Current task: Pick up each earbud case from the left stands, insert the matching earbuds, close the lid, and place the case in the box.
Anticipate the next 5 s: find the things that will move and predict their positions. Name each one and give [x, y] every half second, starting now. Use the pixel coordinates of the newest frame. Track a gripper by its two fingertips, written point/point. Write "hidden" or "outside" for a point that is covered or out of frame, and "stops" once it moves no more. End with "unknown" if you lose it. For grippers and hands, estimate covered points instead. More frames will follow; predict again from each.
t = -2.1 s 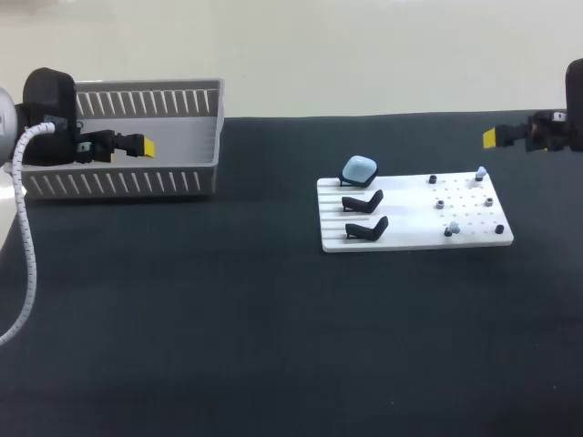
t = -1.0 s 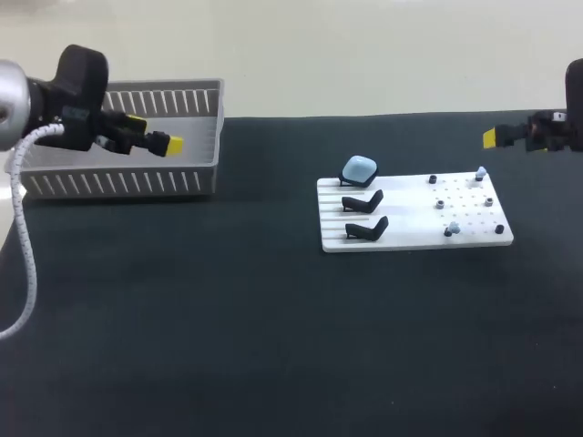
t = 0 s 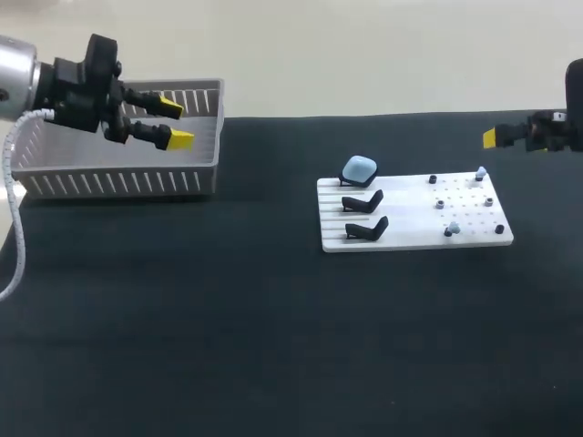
robot's left gripper: [179, 116]/[189, 143] [217, 131]/[221, 163] [255, 134]/[254, 166] [277, 143]/[274, 173] [293, 148]/[291, 173] [309, 152]/[306, 178] [325, 152]/[323, 177] [333, 156]/[332, 178] [337, 161]/[336, 181] [339, 164]/[339, 184] [342, 166]/[342, 185]

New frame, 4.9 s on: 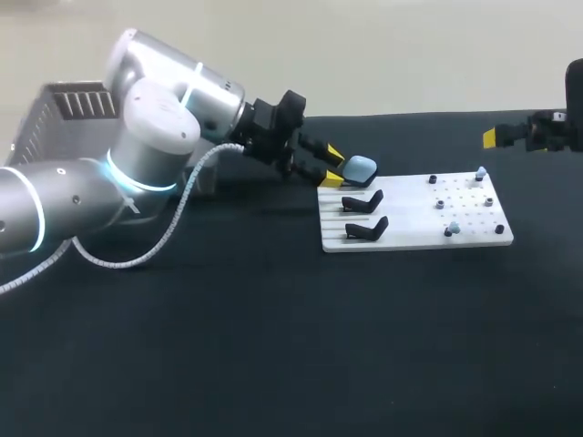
light blue earbud case: [359, 169] [359, 169] [359, 169] [359, 169] [359, 170] [358, 166] [346, 143] [334, 140] [321, 142] stops
robot's left gripper: [341, 164]/[340, 185] [344, 164]/[344, 182] [349, 166]/[348, 183] [352, 167]/[352, 182] [355, 169]/[354, 182] [355, 170]/[355, 180] [348, 150]/[347, 160] [320, 136]/[317, 146] [318, 141]/[315, 153] stops
robot's right gripper: [487, 143]/[527, 147] [487, 143]/[527, 147] [487, 143]/[527, 147] [487, 143]/[527, 147] [487, 143]/[527, 147] [487, 143]/[527, 147] [487, 143]/[527, 147] [487, 143]/[527, 147] [487, 143]/[527, 147] [487, 143]/[527, 147] [465, 150]/[503, 150]

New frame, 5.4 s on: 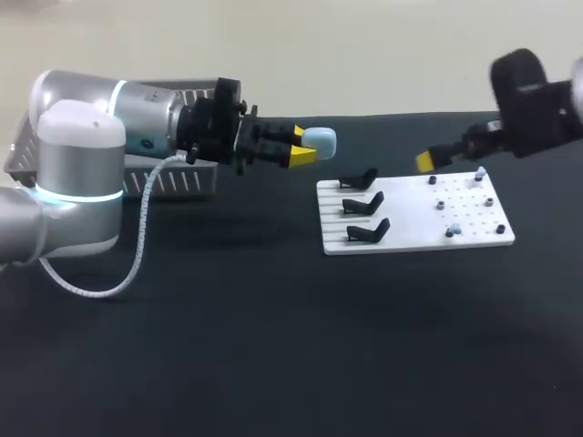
robot's right gripper: [425, 166]/[464, 155] [370, 166]/[415, 153] [343, 163]/[389, 147] [328, 152]/[373, 136] [323, 150]/[367, 134] [323, 142]/[368, 127] [357, 128]/[405, 108] [434, 150]/[487, 135] [461, 163]/[511, 147] [458, 164]/[507, 148] [461, 167]/[510, 152]

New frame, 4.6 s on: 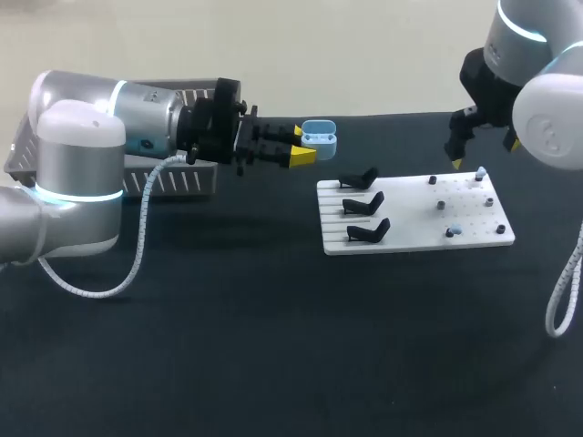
light blue earbud: [481, 172] [481, 172] [481, 172] [481, 172] [481, 172] [481, 172] [481, 172] [486, 168] [493, 158] [495, 150] [496, 142]
robot's right gripper: [458, 164]/[507, 148] [460, 170]/[509, 154] [464, 177]/[503, 165] [471, 176]/[493, 170] [472, 178]/[492, 173] [473, 178]/[491, 174] [478, 176]/[490, 173] [481, 171]/[490, 169] [494, 164]/[504, 164] [497, 161]/[508, 160] [500, 154]/[511, 153]

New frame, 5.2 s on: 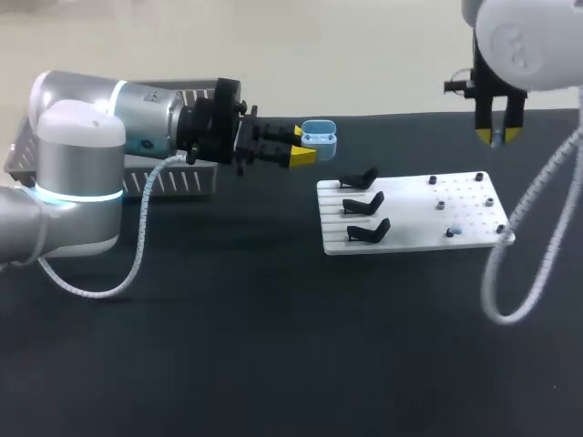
light blue earbud case: [319, 141] [319, 141] [326, 145] [338, 152] [342, 153] stops
light blue earbud: [496, 138] [481, 129] [472, 124] [469, 123] [451, 120] [418, 116] [414, 114] [398, 115] [382, 116] [366, 118] [354, 122]
robot's left gripper: [316, 143]/[314, 156] [316, 143]/[314, 156] [318, 147]/[316, 159] [336, 156]/[335, 169] [340, 156]/[339, 168] stops
robot's right gripper: [492, 140]/[504, 140] [468, 125]/[481, 126] [468, 125]/[481, 126] [468, 125]/[481, 126] [442, 119]/[455, 120] [415, 116]/[427, 117] [411, 114]/[423, 116] [396, 118]/[407, 122] [369, 120]/[379, 124] [365, 117]/[374, 122] [357, 121]/[365, 125]

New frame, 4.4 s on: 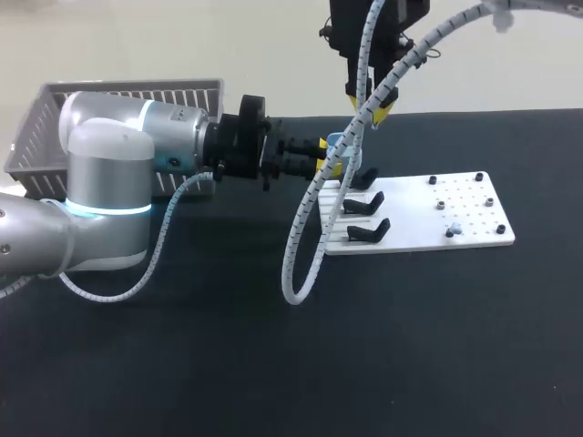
light blue earbud: [369, 117] [357, 121] [346, 125] [343, 131] [343, 134] [345, 136] [347, 138] [348, 140] [348, 142] stops
robot's right gripper: [368, 118]/[378, 123] [362, 122]/[371, 127] [347, 128]/[355, 132] [342, 131]/[350, 134] [344, 137]/[352, 140] [346, 142]/[354, 146] [349, 142]/[357, 146] [350, 141]/[357, 145] [350, 142]/[358, 147] [341, 137]/[355, 145] [327, 104]/[374, 134]

